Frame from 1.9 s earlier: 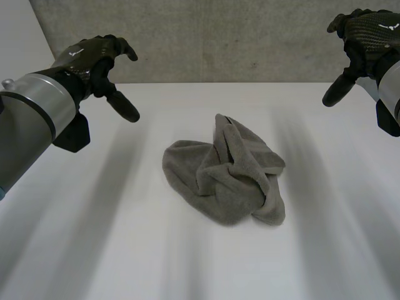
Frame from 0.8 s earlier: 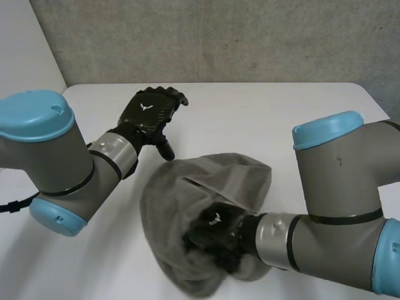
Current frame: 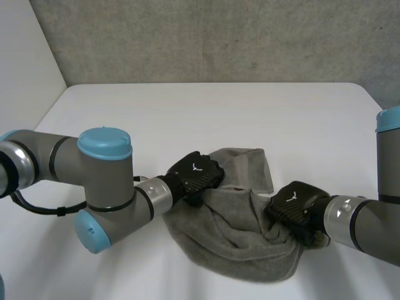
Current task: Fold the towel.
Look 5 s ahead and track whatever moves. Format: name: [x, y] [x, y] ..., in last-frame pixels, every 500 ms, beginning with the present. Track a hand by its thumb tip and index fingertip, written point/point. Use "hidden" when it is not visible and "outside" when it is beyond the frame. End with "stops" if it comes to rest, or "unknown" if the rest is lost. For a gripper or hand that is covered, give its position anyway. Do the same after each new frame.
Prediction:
grey towel: [241, 220] [239, 194] [238, 145] [223, 166] [219, 173] [226, 173] [234, 172] [239, 182] [234, 183] [228, 184] [228, 186]
left black robot hand: [199, 202]/[219, 182] [196, 172]/[214, 151] [169, 176]/[187, 152] [166, 207]/[183, 183] [163, 213]/[182, 187] [157, 212]/[175, 186] [150, 212]/[166, 187] [148, 202]/[162, 178] [150, 186]/[163, 164] [152, 169]/[164, 150] [144, 197]/[154, 177]
right black robot hand: [302, 241]/[269, 219] [298, 178]/[270, 147] [284, 168]/[260, 139] [304, 191]/[268, 146] [269, 207]/[239, 169] [279, 200]/[249, 170] [303, 187]/[272, 165] [306, 189]/[276, 164] [291, 181]/[268, 163] [276, 173]/[260, 162] [267, 186]/[246, 162]

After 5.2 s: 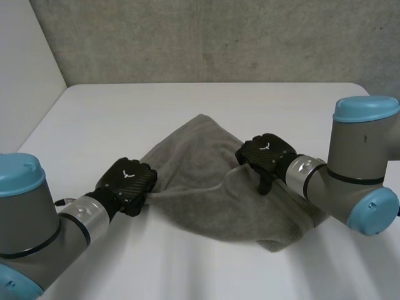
grey towel: [228, 186] [228, 186] [220, 173] [213, 160] [195, 83] [210, 125] [220, 146] [225, 148] [228, 149] [221, 151] [209, 151]
left black robot hand: [141, 208]/[151, 188] [142, 207]/[152, 188] [135, 171]/[144, 153] [127, 135]/[135, 118] outside [132, 149]/[143, 128] [138, 178]/[148, 158] [140, 177]/[149, 158] [139, 183]/[147, 166] [102, 155]/[108, 146] [74, 128]/[81, 120]
right black robot hand: [263, 191]/[241, 163] [251, 195]/[233, 173] [265, 152]/[246, 131] [279, 109]/[259, 89] outside [289, 148]/[271, 121] [306, 182]/[291, 157] [324, 176]/[311, 154] [328, 175]/[316, 152] [325, 169]/[310, 147] [337, 149]/[311, 119]

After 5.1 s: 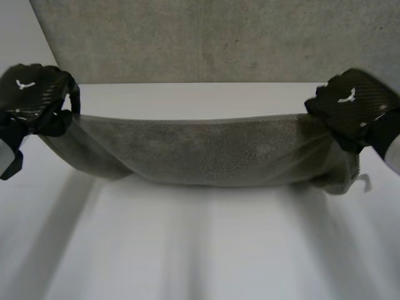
grey towel: [206, 151] [221, 179] [221, 179] [221, 180] [223, 154] [218, 102] [204, 70] [195, 64] [196, 97] [197, 131] [202, 148]
left black robot hand: [69, 122]/[76, 114] [118, 126]/[123, 122] [129, 172]/[146, 129] [125, 200]/[135, 163] [105, 154]/[111, 128] [84, 77]/[89, 50] [83, 48]/[89, 27] [83, 47]/[89, 30] [84, 88]/[89, 73] [85, 129]/[89, 117] [89, 143]/[94, 130]
right black robot hand: [341, 144]/[312, 112] [306, 154]/[285, 141] [305, 166]/[282, 150] [309, 183]/[285, 166] [335, 157]/[313, 137] [357, 93]/[336, 68] [321, 63]/[299, 35] [299, 67]/[278, 39] [298, 121]/[283, 98] [296, 175]/[288, 157] [305, 181]/[297, 164]

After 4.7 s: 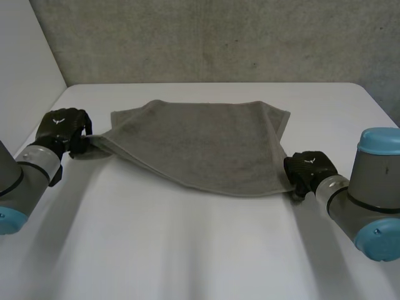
grey towel: [197, 145] [205, 150] [214, 155] [218, 159] [217, 162] [217, 163] [217, 163] [254, 167] [273, 167] [230, 171] [230, 171]
left black robot hand: [86, 146]/[89, 134] [92, 141]/[96, 128] [98, 136]/[103, 121] [104, 135]/[109, 111] [110, 136]/[113, 98] [123, 156]/[127, 108] [127, 163]/[131, 113] [123, 162]/[125, 111] [121, 161]/[121, 110] [122, 163]/[123, 111] [124, 166]/[126, 114]
right black robot hand: [296, 196]/[290, 181] [312, 170]/[301, 153] [328, 144]/[312, 125] [332, 122]/[314, 99] [318, 108]/[302, 75] [330, 161]/[311, 117] [328, 183]/[314, 153] outside [366, 103]/[354, 77] [199, 173]/[186, 154] [302, 191]/[286, 155]

